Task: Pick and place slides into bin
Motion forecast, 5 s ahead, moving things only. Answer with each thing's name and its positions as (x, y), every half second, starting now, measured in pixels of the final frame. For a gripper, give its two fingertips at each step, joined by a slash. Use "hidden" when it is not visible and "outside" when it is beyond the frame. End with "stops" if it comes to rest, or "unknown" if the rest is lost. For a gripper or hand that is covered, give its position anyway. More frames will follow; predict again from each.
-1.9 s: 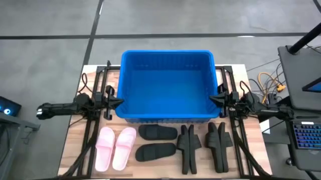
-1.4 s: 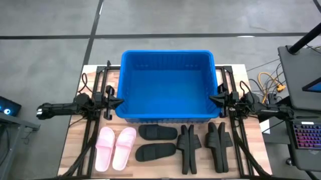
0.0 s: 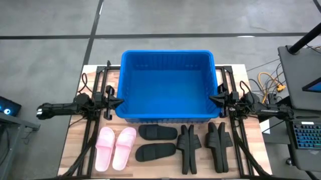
robot's left gripper: (125, 101)/(125, 101) (125, 101)/(125, 101) (124, 100)/(124, 100) (111, 87)/(110, 87) (115, 78)/(110, 86) (131, 100)/(127, 107) (120, 116)/(117, 123) (105, 127)/(104, 136) (99, 137)/(100, 145) (102, 143)/(102, 151) (102, 136)/(103, 143)
robot's right gripper: (209, 97)/(209, 97) (211, 96)/(211, 96) (224, 87)/(224, 87) (226, 85)/(226, 84) (229, 80)/(228, 76) (218, 80)/(217, 76) (211, 81)/(211, 77) stops

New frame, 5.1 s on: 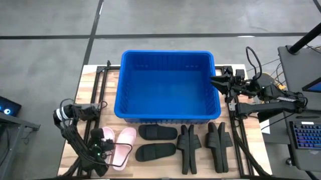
pink slide: (104, 149) (99, 159) (121, 126) (134, 102) (144, 84) (141, 84) (138, 83) stops
robot's left gripper: (101, 136)/(103, 142) (96, 147)/(96, 147) (127, 117)/(127, 117) (146, 77)/(146, 77) (142, 73)/(142, 73) (137, 72)/(137, 72) (137, 71)/(137, 71) (136, 68)/(138, 75) (133, 72)/(133, 82) (139, 78)/(141, 90) (121, 118)/(118, 130)

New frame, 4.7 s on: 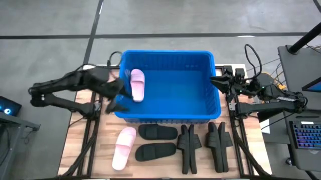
pink slide: (124, 148) (124, 148) (124, 148) (124, 148) (120, 151) (123, 147) (139, 119) (145, 88) (140, 82) (137, 79) (137, 80)
robot's left gripper: (133, 98)/(131, 110) (122, 131)/(119, 144) (123, 137)/(121, 150) (126, 135)/(125, 147) (123, 139)/(123, 142) (123, 154)/(123, 154) (148, 94)/(148, 94) (142, 74)/(142, 74) (138, 72)/(138, 72) (135, 68)/(135, 68) (133, 69)/(134, 73)

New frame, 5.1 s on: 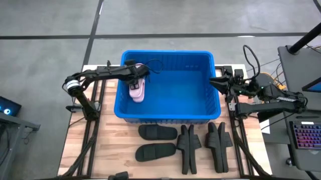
black slide: (155, 152) (155, 152) (155, 152) (155, 152) (155, 152) (155, 152) (155, 154) (153, 157) (169, 140) (164, 89) (160, 79)
robot's left gripper: (132, 68)/(133, 75) (132, 65)/(135, 76) (145, 91)/(150, 99) (152, 127)/(162, 132) (145, 146)/(158, 149) (145, 150)/(158, 151) (143, 151)/(153, 151) (146, 154)/(146, 154) (172, 130)/(172, 130) (160, 73)/(160, 73) (162, 69)/(162, 69)
robot's right gripper: (209, 82)/(209, 79) (209, 82)/(209, 79) (209, 82)/(209, 79) (206, 83)/(206, 80) (204, 86)/(204, 83) stops

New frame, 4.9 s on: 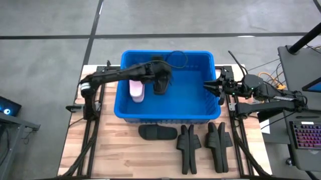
black slide: (161, 78) (156, 81) (151, 83) stops
black slide: (157, 132) (157, 132) (157, 132) (157, 132) (157, 132) (157, 132) (157, 132) (157, 132) (157, 133) (156, 134) (154, 142)
robot's left gripper: (162, 69)/(162, 69) (157, 71)/(157, 71) (152, 74)/(152, 74) (152, 74)/(152, 78) (152, 73)/(151, 84) (167, 93)/(174, 98) (158, 127)/(170, 130) (157, 138)/(168, 139) (149, 132)/(159, 133) (143, 136)/(153, 136) (146, 140)/(147, 140)

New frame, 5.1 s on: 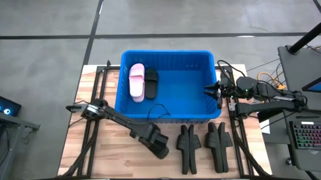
black slide: (154, 144) (169, 132) (165, 89) (154, 80) (153, 81) (151, 82) stops
robot's left gripper: (147, 141)/(147, 142) (176, 128)/(176, 128) (160, 75)/(161, 75) (151, 66)/(151, 66) (147, 70)/(147, 70) (147, 69)/(148, 74) (145, 66)/(147, 77) (144, 64)/(146, 76) (145, 67)/(148, 79) (160, 79)/(162, 93) (174, 98)/(177, 114)

